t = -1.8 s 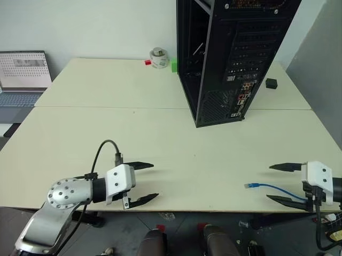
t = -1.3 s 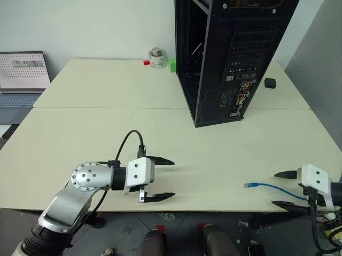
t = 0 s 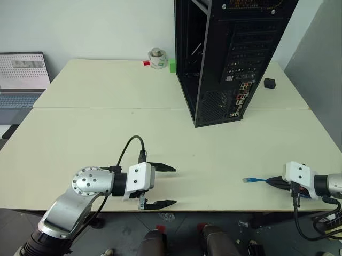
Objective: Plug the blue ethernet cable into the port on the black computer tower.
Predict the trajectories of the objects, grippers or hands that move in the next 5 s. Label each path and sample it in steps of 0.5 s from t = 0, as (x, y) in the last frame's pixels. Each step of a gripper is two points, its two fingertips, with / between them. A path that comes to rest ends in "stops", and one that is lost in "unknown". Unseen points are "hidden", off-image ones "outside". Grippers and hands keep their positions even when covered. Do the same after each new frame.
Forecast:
blue ethernet cable: (305, 196) (279, 181) (262, 173) (256, 171) (254, 171) (254, 173) (254, 174) (255, 174) (254, 176) (254, 178) (262, 177)
left gripper: (177, 170)/(177, 202) (161, 158)/(162, 186) (172, 143)/(175, 169) (187, 147)/(192, 170) (189, 152)/(191, 162) (190, 156)/(191, 161) (192, 155)/(192, 160) (196, 153)/(194, 160) (197, 153)/(195, 161) (197, 151)/(197, 162) (184, 142)/(190, 161)
right gripper: (266, 180)/(266, 182) (236, 164)/(235, 167) (215, 155)/(215, 157) (208, 154)/(208, 156) (206, 155)/(206, 157) (210, 154)/(209, 163) (208, 150)/(206, 165) (201, 150)/(198, 163) (198, 152)/(196, 161) (197, 153)/(196, 158) (217, 138)/(216, 140)

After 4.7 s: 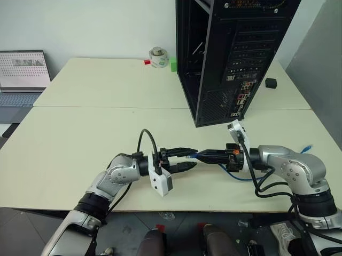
blue ethernet cable: (253, 179) (267, 174) (277, 161) (278, 160) (277, 159) (277, 159) (276, 159) stops
left gripper: (198, 150)/(197, 163) (184, 133)/(194, 153) (201, 109)/(220, 125) (203, 108)/(222, 124) (203, 108)/(222, 125) (203, 108)/(222, 125) (203, 108)/(222, 125) (203, 108)/(222, 125) (203, 108)/(222, 125) (193, 107)/(209, 124) (184, 106)/(197, 124)
right gripper: (196, 154)/(196, 157) (229, 127)/(228, 129) (250, 103)/(248, 105) (248, 102)/(246, 104) (247, 101)/(245, 104) (247, 101)/(245, 103) (246, 100)/(244, 102) (244, 99)/(242, 101) (242, 98)/(239, 100) (252, 100)/(241, 106) (261, 101)/(242, 111)

